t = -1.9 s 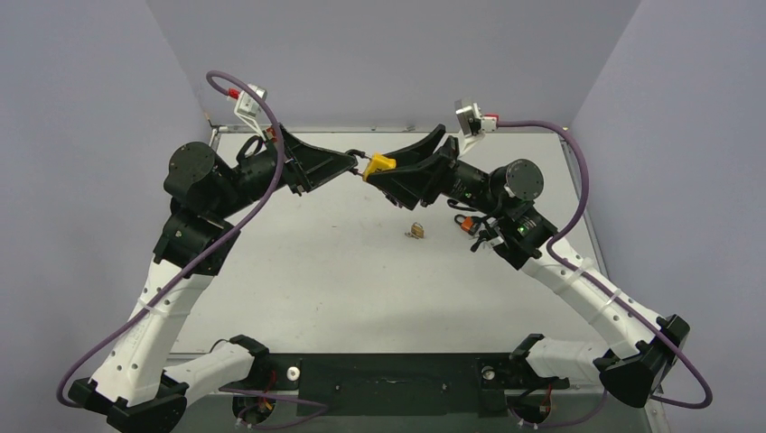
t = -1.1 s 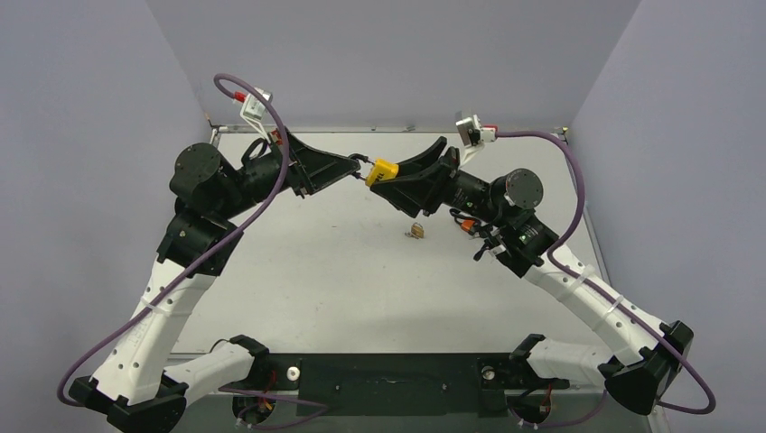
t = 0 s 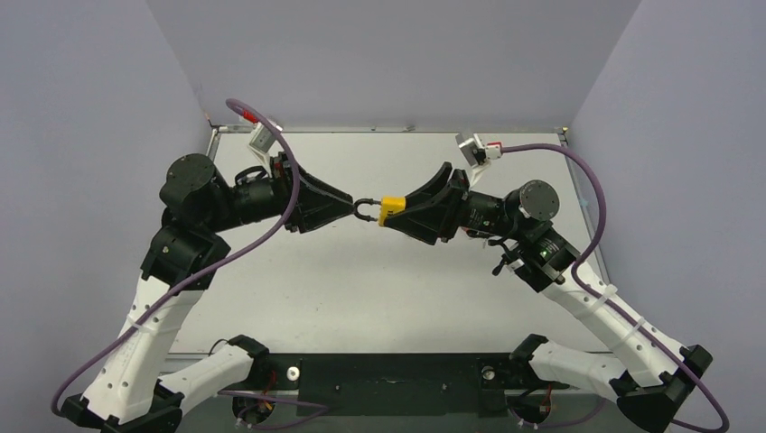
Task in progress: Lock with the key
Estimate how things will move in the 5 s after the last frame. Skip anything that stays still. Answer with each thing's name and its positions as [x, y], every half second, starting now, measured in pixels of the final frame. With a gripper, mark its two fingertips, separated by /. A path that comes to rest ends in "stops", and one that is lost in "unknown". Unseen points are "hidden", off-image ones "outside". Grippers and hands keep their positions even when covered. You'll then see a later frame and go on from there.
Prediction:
yellow padlock: [382, 212] [384, 225] [386, 233] [386, 231] [383, 229] [383, 227] [381, 219] [376, 214] [371, 210] stops
left gripper: [353, 199]/[354, 211] [357, 223]/[355, 235] [358, 221]/[358, 234] [359, 224]/[359, 235] [361, 223]/[361, 230] [361, 222]/[361, 230] [361, 216]/[361, 223] [357, 211]/[357, 217] [353, 205]/[353, 211] stops
right gripper: [399, 201]/[384, 222] [401, 213]/[388, 237] [402, 221]/[389, 245] [403, 219]/[390, 243] [400, 217]/[387, 241] [399, 215]/[386, 238] [394, 207]/[381, 229] [390, 202]/[375, 223] [385, 198]/[369, 217] stops

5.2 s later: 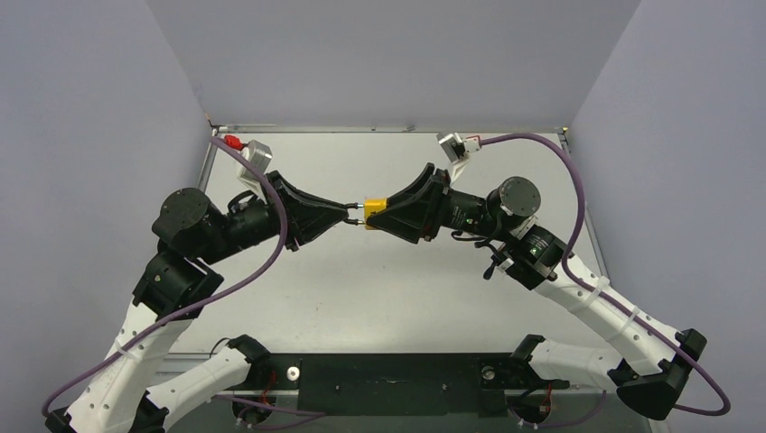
yellow padlock: [367, 213] [364, 204] [362, 199] [362, 203] [356, 202] [352, 202] [351, 196] [358, 183] [362, 173] [365, 162] [361, 155]
left gripper: [348, 209]/[348, 215] [345, 200]/[345, 206] [344, 196]/[344, 202] [343, 203]/[343, 209] [337, 206]/[337, 212] [332, 206]/[332, 212] [335, 199]/[335, 205] [349, 183]/[349, 189] [353, 172]/[353, 178] [355, 160]/[355, 166] [352, 158]/[352, 165]
right gripper: [382, 201]/[366, 221] [379, 190]/[363, 211] [376, 184]/[360, 205] [374, 189]/[361, 209] [368, 185]/[358, 205] [363, 184]/[353, 205] [362, 180]/[349, 200] [368, 170]/[352, 187] [370, 160]/[356, 175] [373, 150]/[355, 163] [366, 142]/[348, 154]

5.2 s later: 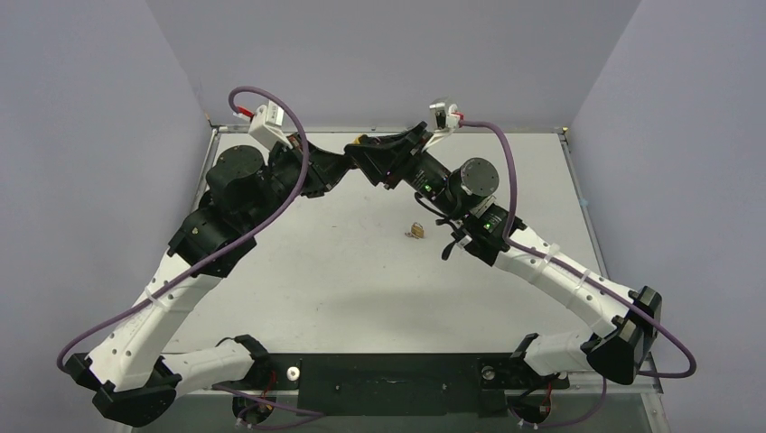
yellow padlock: [359, 152] [363, 177] [366, 199] [368, 204] [375, 190] [377, 183] [375, 183] [360, 173] [351, 189] [347, 213] [346, 223]
bunch of silver keys: hidden hidden hidden [386, 219] [396, 211] [397, 207] [392, 209] [390, 211] [386, 204] [375, 203] [363, 213]
left gripper: [351, 157]/[351, 164] [351, 180]/[351, 187] [356, 194]/[356, 199] [363, 190]/[362, 194] [364, 175]/[363, 179] [365, 167]/[364, 172] [362, 165]/[361, 170] [347, 155]/[346, 160] [342, 174]/[340, 178] [342, 201]/[339, 205] [339, 213]/[336, 217]
right gripper: [363, 139]/[345, 150] [367, 166]/[348, 181] [377, 185]/[361, 201] [393, 191]/[385, 207] [397, 191]/[397, 211] [393, 191]/[391, 211] [389, 194]/[387, 203] [389, 202]/[386, 208] [385, 196]/[383, 202] [375, 196]/[372, 201] [362, 205]/[360, 210]

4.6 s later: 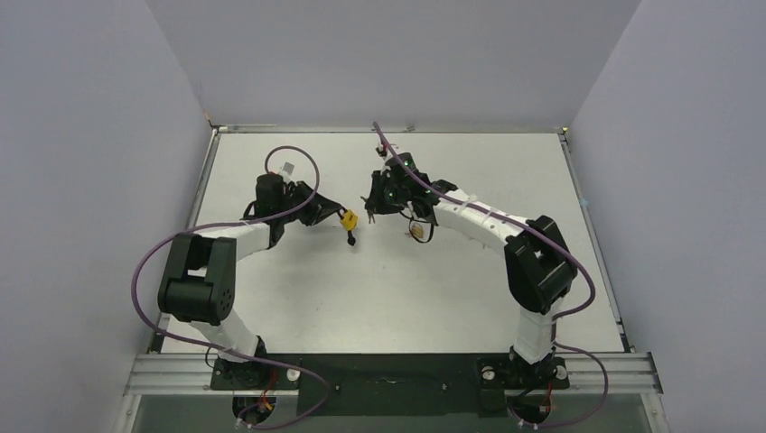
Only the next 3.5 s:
bunch of silver keys: [369, 209] [360, 214] [354, 231] [360, 233] stops
left gripper: [342, 207]/[340, 211] [338, 215]/[335, 220] [329, 215]/[321, 226] [323, 203]/[309, 214] [331, 203]/[304, 176] [361, 199]/[335, 166] [364, 202]/[343, 167] [362, 204]/[343, 168]
right gripper: [369, 202]/[366, 207] [359, 206]/[358, 212] [350, 222]/[353, 226] [348, 226]/[358, 228] [343, 232]/[365, 227] [384, 204]/[408, 206] [423, 219]/[448, 225] [428, 217]/[453, 224]

